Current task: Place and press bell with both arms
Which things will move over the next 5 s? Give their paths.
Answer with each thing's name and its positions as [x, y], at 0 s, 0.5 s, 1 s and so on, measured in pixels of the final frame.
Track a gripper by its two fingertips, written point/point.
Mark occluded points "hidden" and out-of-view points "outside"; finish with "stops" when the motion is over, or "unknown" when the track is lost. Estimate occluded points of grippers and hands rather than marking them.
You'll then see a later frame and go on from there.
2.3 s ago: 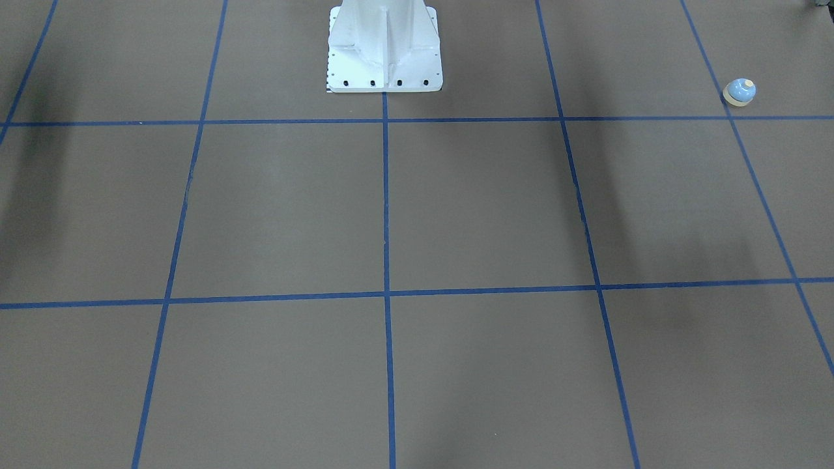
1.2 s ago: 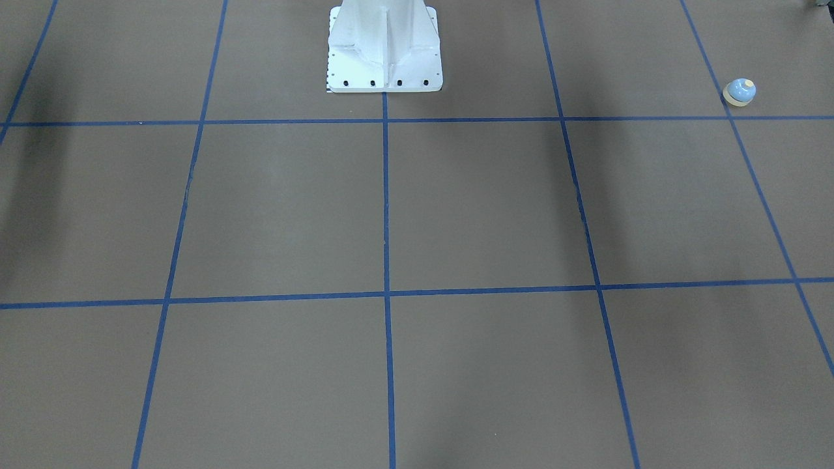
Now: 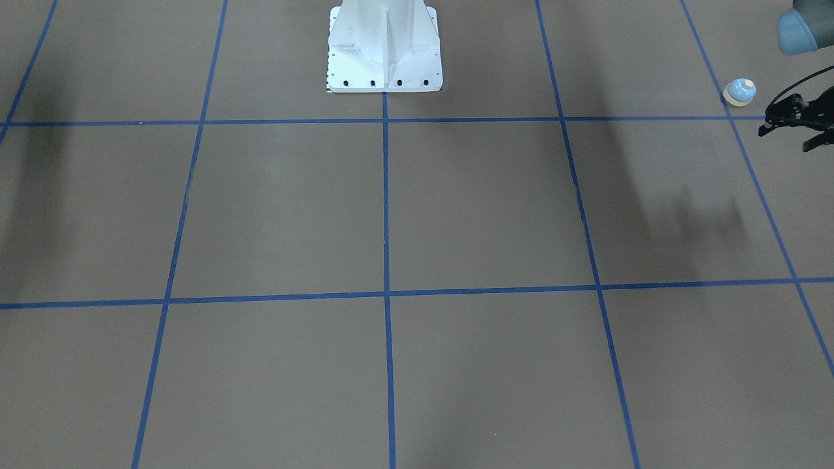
light blue bell: [740, 92] [740, 92] [740, 92] [740, 92] [740, 92] [740, 92] [740, 92] [716, 101] [688, 110] [666, 117] hidden
robot's left gripper: [790, 143]/[751, 129] [774, 107]/[738, 95] [770, 93]/[735, 84] [757, 96]/[721, 88] [752, 100]/[717, 93] [751, 99]/[715, 92] [745, 98]/[716, 92] [740, 83]/[714, 76] [710, 92]/[683, 84] [648, 137]/[616, 130] [560, 175]/[525, 173]

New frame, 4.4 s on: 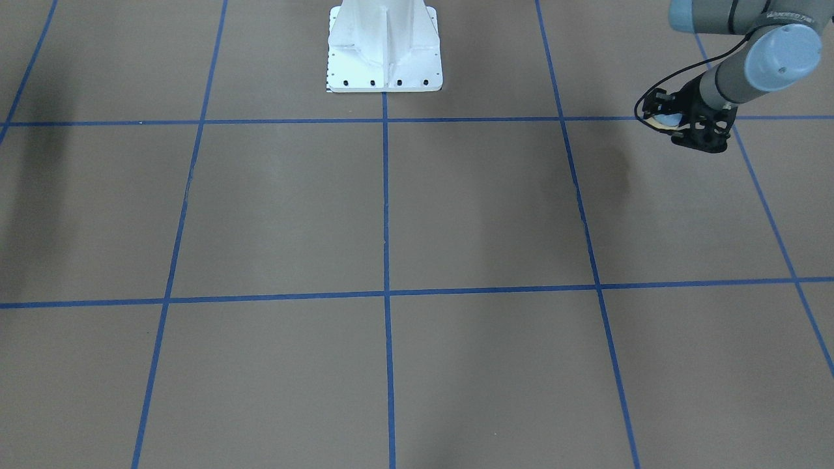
light blue bell: [666, 117] hidden hidden hidden hidden [384, 250] stops
robot's left gripper: [661, 131]/[631, 124] [582, 167]/[547, 164] [467, 203]/[432, 205] [411, 240]/[376, 244] [397, 245]/[363, 247] [396, 242]/[352, 244] [409, 255]/[360, 258] [478, 277]/[426, 275] [623, 260]/[571, 248] [772, 209]/[716, 194] outside
robot's right gripper: outside outside outside outside outside outside outside outside [53, 215]/outside [205, 215]/[149, 234] [335, 199]/[279, 210]

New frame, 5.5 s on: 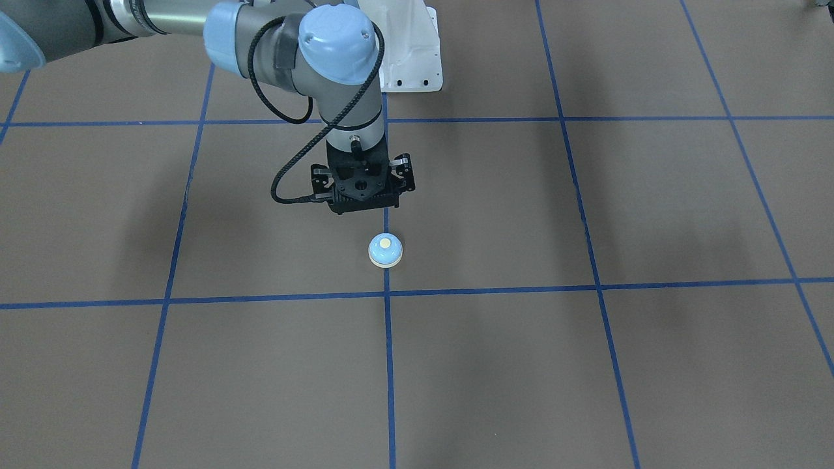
robot's right gripper: [396, 207]/[344, 213] [394, 234]/[371, 238] [388, 247]/[388, 247] [386, 248]/[386, 248] [387, 247]/[387, 247] [391, 246]/[391, 246] [389, 256]/[388, 256] [322, 286]/[287, 293] [163, 296]/[100, 314] outside outside

